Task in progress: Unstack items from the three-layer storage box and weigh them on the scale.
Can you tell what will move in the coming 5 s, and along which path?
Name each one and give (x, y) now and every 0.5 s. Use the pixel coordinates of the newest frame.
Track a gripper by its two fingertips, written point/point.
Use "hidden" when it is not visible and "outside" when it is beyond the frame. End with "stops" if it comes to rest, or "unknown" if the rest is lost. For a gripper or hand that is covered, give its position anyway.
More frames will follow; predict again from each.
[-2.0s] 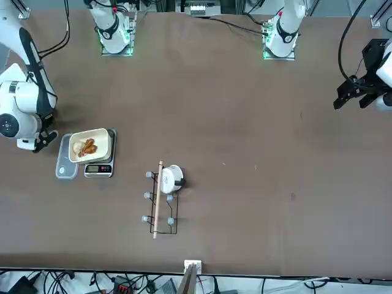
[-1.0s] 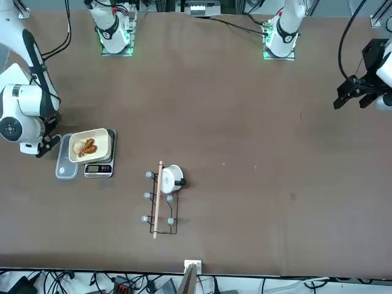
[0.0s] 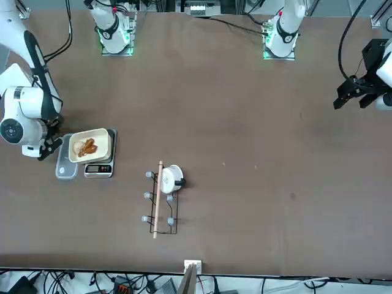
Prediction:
left gripper: (53, 131)/(58, 127) (51, 129)/(57, 123) (48, 126)/(55, 119) (45, 123)/(52, 114) (47, 123)/(52, 114) (47, 123)/(52, 114) (48, 123)/(52, 114) (48, 123)/(52, 115) stops

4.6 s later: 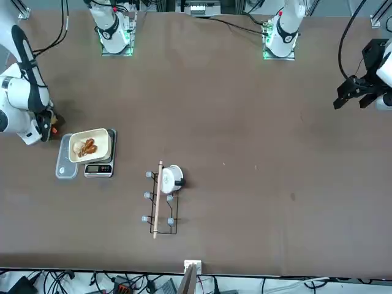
toy chicken drumstick: (51, 119) (49, 120) (46, 120) (47, 121) (62, 133) (77, 145) (84, 154) stops
left gripper: (48, 121)/(51, 117) (47, 121)/(49, 117) (44, 120)/(47, 116) (43, 120)/(47, 116) (58, 130)/(60, 125) (78, 134)/(79, 129) (80, 136)/(79, 131) (67, 132)/(67, 126) (63, 130)/(64, 124) (60, 127)/(62, 122) (59, 124)/(61, 120)

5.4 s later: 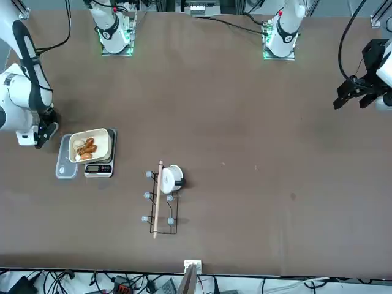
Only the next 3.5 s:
dark drawer with red handle: (40, 113) (37, 109) (34, 104) stops
left gripper: (55, 119)/(58, 116) (52, 115)/(54, 112) (48, 111)/(51, 108) (47, 109)/(49, 106) (45, 110)/(47, 107) (41, 115)/(43, 111) (42, 125)/(43, 122) (41, 129)/(41, 126)

